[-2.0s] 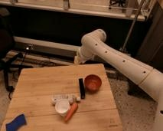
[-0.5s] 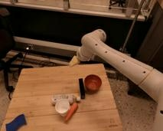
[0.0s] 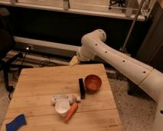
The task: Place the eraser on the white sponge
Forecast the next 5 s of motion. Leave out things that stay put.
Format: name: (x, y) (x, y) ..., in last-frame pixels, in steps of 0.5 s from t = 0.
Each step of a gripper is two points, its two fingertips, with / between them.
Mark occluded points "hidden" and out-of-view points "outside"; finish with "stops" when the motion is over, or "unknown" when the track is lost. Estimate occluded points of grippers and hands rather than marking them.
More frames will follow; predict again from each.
black stapler: (82, 88) (82, 88) (82, 88) (82, 88) (82, 88) (82, 88) (82, 88) (79, 91) (76, 89) (61, 79) (40, 80)
robot's right gripper: (84, 61)/(70, 67) (84, 62)/(69, 68) (79, 74)/(65, 80) (79, 79)/(66, 84) (80, 79)/(67, 84) (81, 79)/(68, 84) (82, 82)/(68, 88) (76, 88)/(68, 90) (73, 87)/(72, 87) (56, 75)/(55, 75) (33, 80)/(32, 81)

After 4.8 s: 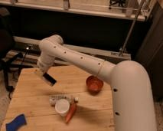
black stapler: (46, 77) (30, 84) (24, 88) (17, 93) (9, 101) (2, 108) (4, 114) (8, 119) (13, 123) (12, 121) (11, 120)
robot's right gripper: (42, 76)/(41, 77) (26, 84)/(25, 86) (15, 94)/(15, 95) (14, 94)/(15, 96) (1, 105)/(2, 106) outside outside outside (5, 129)/outside (4, 128)/(4, 129) (4, 127)/(4, 128)

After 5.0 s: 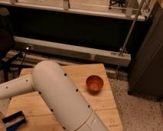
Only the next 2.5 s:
black stapler: (11, 120) (12, 121) (13, 122) (14, 123) stops
robot's right gripper: (4, 127)/(4, 128) (4, 129)/(4, 129) (6, 128)/(6, 129) (8, 126)/outside (8, 120)/outside (6, 119)/outside

